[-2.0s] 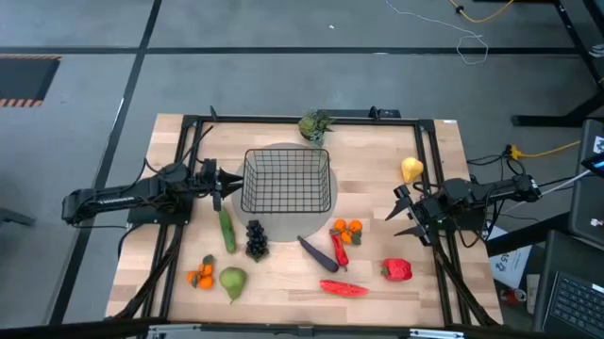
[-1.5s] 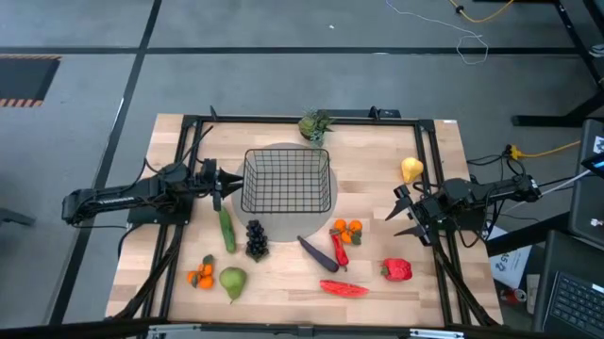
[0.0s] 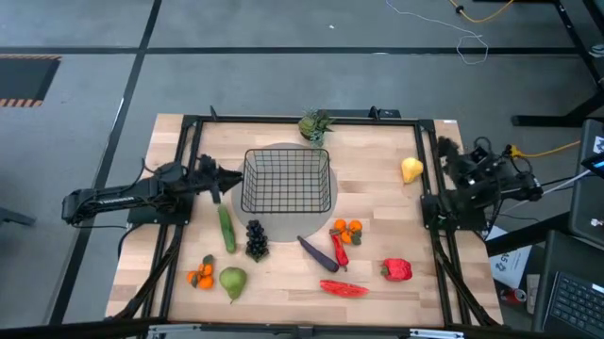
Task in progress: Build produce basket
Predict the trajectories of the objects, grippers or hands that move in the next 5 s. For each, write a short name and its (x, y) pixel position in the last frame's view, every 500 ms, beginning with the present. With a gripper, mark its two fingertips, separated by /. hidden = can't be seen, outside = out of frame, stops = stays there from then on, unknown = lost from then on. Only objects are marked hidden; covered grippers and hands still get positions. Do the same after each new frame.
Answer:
yellow pear: (412, 169) (412, 169) (412, 169) (412, 169) (412, 169) (412, 169) (384, 183) (366, 197) (382, 215) (375, 196) (356, 188)
robot's left gripper: (243, 172)/(243, 176) (221, 137)/(223, 138) stops
robot's right gripper: (450, 146)/(442, 135) (439, 102)/(454, 101) (427, 91)/(446, 88) (372, 111)/(386, 106) (413, 144)/(427, 143) (423, 161)/(437, 158) (394, 167)/(406, 165) (376, 177)/(386, 171) (391, 208)/(399, 199) (409, 198)/(419, 188) (369, 199)/(379, 191)

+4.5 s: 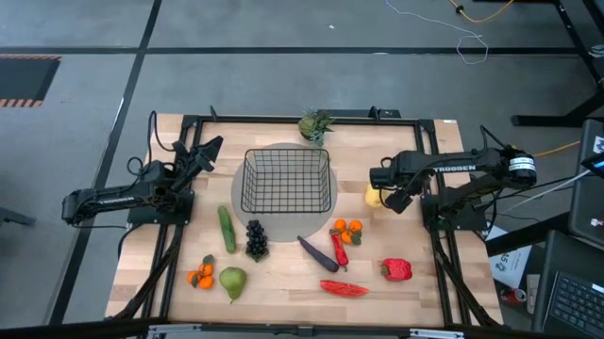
yellow pear: (375, 196) (356, 188) (347, 181) (343, 182) (343, 186) (343, 189) (342, 192) (341, 195) (340, 196) (338, 197) (343, 192)
robot's right gripper: (409, 198)/(419, 188) (369, 199)/(379, 191) (362, 187)/(367, 176) (348, 202)/(351, 191) (365, 192)/(367, 180) (349, 163)/(352, 150) (353, 183)/(354, 171) (358, 199)/(357, 187) (349, 199)/(348, 187) (347, 204)/(347, 192) (356, 200)/(356, 199)

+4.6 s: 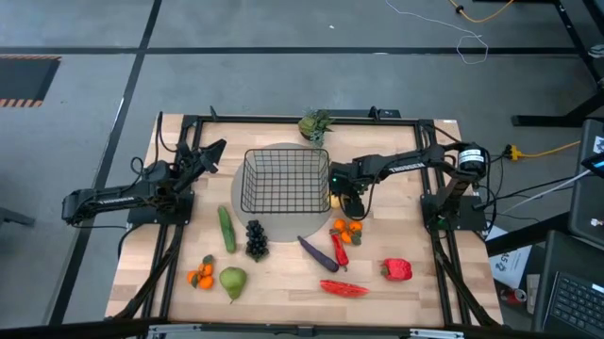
yellow pear: (338, 197) (344, 191) (351, 184) (358, 178) (324, 160) (293, 183) (280, 189) stops
robot's left gripper: (223, 139)/(226, 141) (223, 139)/(226, 141) (223, 139)/(226, 141) (223, 139)/(226, 141) (223, 139)/(226, 141) (223, 139)/(226, 141) (224, 140)/(226, 141) (226, 142)/(228, 143) (231, 147)/(232, 150) stops
robot's right gripper: (347, 204)/(347, 192) (359, 200)/(359, 200) (376, 196)/(376, 196) (375, 170)/(375, 170) (336, 145)/(336, 145) (304, 156)/(305, 149) (332, 188)/(333, 180) (357, 224)/(360, 214) (353, 231)/(357, 222) (347, 236)/(350, 227) (345, 233)/(346, 233)

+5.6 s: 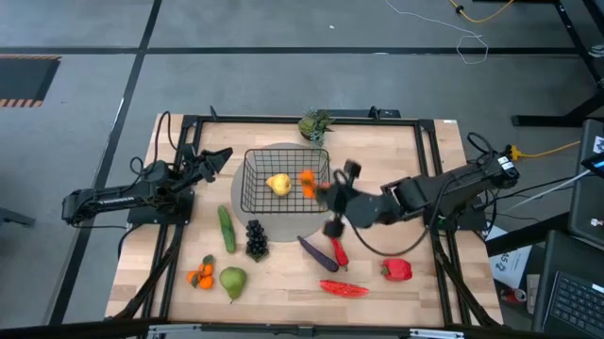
orange tangerine cluster: (312, 185) (307, 191) (301, 198) stops
robot's left gripper: (232, 148)/(232, 151) (232, 148)/(232, 151) (232, 148)/(232, 151) (234, 164)/(231, 168) (219, 182)/(212, 187) (222, 185)/(215, 191) (213, 197)/(204, 202) (237, 233)/(230, 240) (240, 256)/(235, 263) (210, 246)/(213, 252) (197, 269)/(199, 276)
robot's right gripper: (314, 188)/(314, 188) (301, 164)/(302, 161) (294, 168)/(303, 152) (327, 223)/(329, 210) (351, 246)/(358, 234) (341, 255)/(350, 244) (321, 261)/(331, 253) (318, 256)/(329, 249) (315, 247)/(327, 240) stops

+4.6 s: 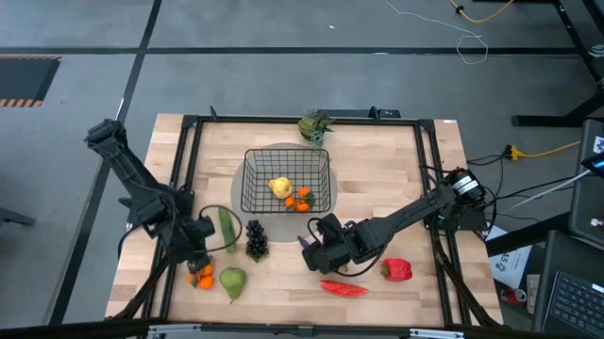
orange tangerine cluster: (201, 274) (203, 274) (204, 273) (206, 273) (205, 273) (204, 274) (211, 266) (236, 224) (260, 190) (277, 177) (278, 178)
robot's left gripper: (206, 254)/(209, 260) (198, 269)/(200, 276) (204, 268)/(206, 276) (209, 266)/(211, 274) (207, 267)/(208, 275) (205, 275)/(206, 278) (211, 283)/(211, 283) (244, 224)/(244, 224) (268, 184)/(268, 184) (280, 168)/(280, 168) (278, 162)/(280, 166)
robot's right gripper: (312, 247)/(323, 240) (312, 246)/(323, 239) (310, 246)/(322, 239) (310, 246)/(322, 239) (310, 246)/(322, 240) (310, 246)/(322, 239) (309, 247)/(321, 240) (300, 250)/(311, 244) stops

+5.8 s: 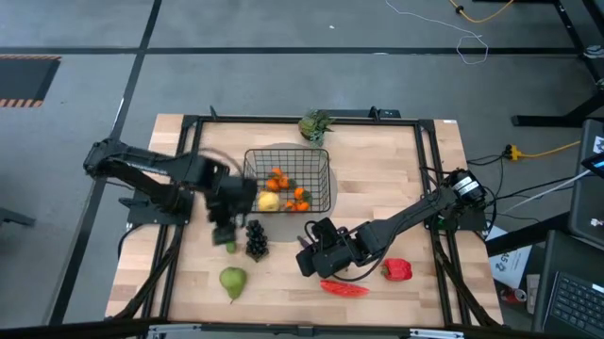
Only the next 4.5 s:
robot's left gripper: (227, 235)/(229, 243) (187, 255)/(186, 266) (190, 253)/(193, 264) (199, 271)/(205, 280) (218, 300)/(225, 307) (234, 308)/(242, 313) (227, 303)/(235, 308) (230, 300)/(238, 305) (232, 298)/(240, 304) (234, 297)/(242, 301)
robot's right gripper: (302, 253)/(313, 246) (302, 253)/(313, 246) (302, 253)/(313, 246) (303, 253)/(313, 246) (309, 268)/(317, 258) (326, 286)/(334, 274) (333, 299)/(341, 286) (337, 304)/(344, 291) stops

